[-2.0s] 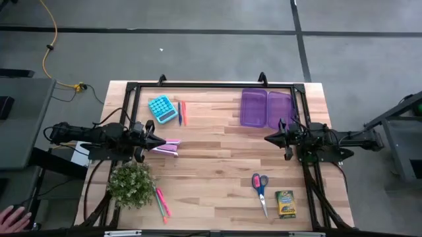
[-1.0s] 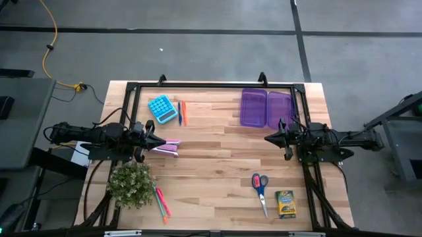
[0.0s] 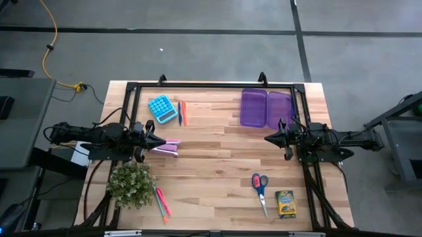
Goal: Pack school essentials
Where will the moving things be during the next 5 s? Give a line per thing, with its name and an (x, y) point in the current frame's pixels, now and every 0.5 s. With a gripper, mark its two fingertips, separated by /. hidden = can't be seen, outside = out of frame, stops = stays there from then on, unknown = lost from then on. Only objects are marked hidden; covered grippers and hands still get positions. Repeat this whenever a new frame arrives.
robot's left gripper: (166, 143)/(166, 143) (162, 126)/(162, 126) (160, 111)/(160, 111) (166, 122)/(166, 122) (166, 115)/(166, 115) (166, 112)/(166, 112) (166, 112)/(166, 112) stops
robot's right gripper: (264, 139)/(264, 139) (264, 139)/(264, 139) (264, 139)/(264, 139) (264, 139)/(264, 139) (274, 120)/(274, 120) (289, 112)/(289, 112) (258, 117)/(258, 117) (253, 118)/(253, 117) (262, 162)/(265, 158) (269, 175)/(275, 173) (265, 181)/(271, 179)

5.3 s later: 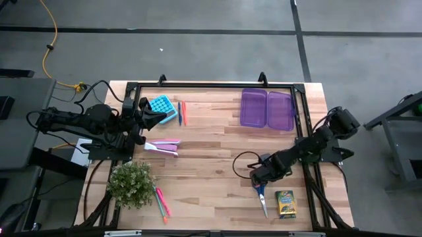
blue-handled scissors: (261, 191) (263, 189) (264, 187) (250, 175) (229, 145) (231, 130) (235, 113) (252, 100) (253, 105) (253, 109) (252, 110)
robot's right gripper: (265, 181)/(271, 179) (269, 176)/(269, 176) (269, 172)/(269, 172) (255, 165)/(255, 165) (228, 130)/(228, 130) (230, 118)/(230, 118) (237, 98)/(237, 98) (258, 88)/(258, 88) (257, 94)/(257, 94) (257, 100)/(257, 100) (254, 101)/(255, 101)

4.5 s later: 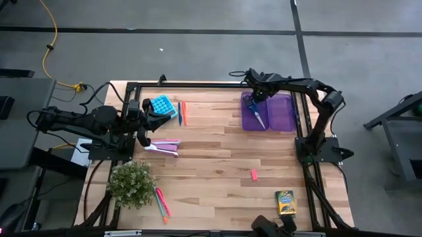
robot's right gripper: (257, 100)/(257, 100) (254, 101)/(255, 101) (252, 101)/(254, 100) (245, 85)/(248, 82) (232, 111)/(233, 106) (237, 119)/(237, 114) (237, 118)/(237, 114) (239, 135)/(239, 131) (274, 196)/(275, 193) (288, 235)/(289, 231) (288, 221)/(291, 217)

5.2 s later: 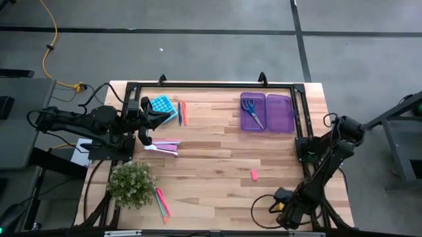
yellow crayon box: (286, 204) (286, 204) (286, 204) (285, 204) (282, 199) (279, 188) (279, 186) stops
robot's right gripper: (290, 216)/(293, 212) (291, 216)/(295, 213) (287, 218)/(292, 217) (288, 219)/(293, 218) (288, 213)/(293, 212) (287, 195)/(292, 194) (286, 194)/(286, 189) (289, 198)/(287, 193) (286, 196)/(285, 191) (286, 194)/(285, 188) (285, 192)/(285, 187)

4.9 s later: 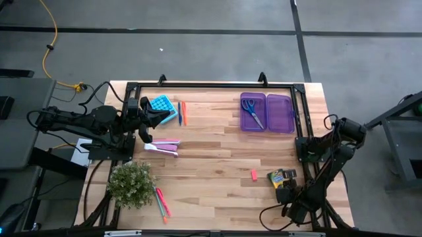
yellow crayon box: (279, 182) (281, 185) (259, 166) (230, 121) (226, 110) (240, 113) (250, 117) stops
robot's left gripper: (170, 113)/(170, 113) (171, 112)/(171, 112) (171, 113)/(171, 113) (179, 125)/(179, 125) (181, 123)/(181, 123) (180, 122)/(180, 122) stops
robot's right gripper: (285, 192)/(284, 187) (286, 191)/(286, 191) (265, 174)/(265, 174) (231, 127)/(231, 127) (229, 121)/(229, 121) (250, 123)/(250, 123) (253, 124)/(253, 124) (250, 126)/(250, 126) (248, 126)/(248, 126) (248, 124)/(249, 118) (253, 120)/(257, 115)

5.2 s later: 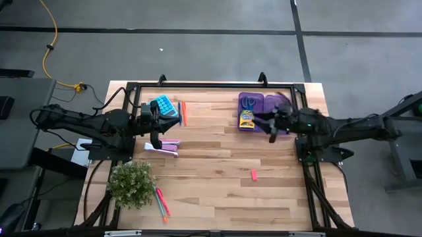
robot's left gripper: (180, 120)/(180, 120) (180, 124)/(180, 124) (180, 122)/(180, 122) (182, 108)/(185, 110) (177, 126)/(183, 128) (176, 125)/(182, 125) (177, 122)/(182, 122) stops

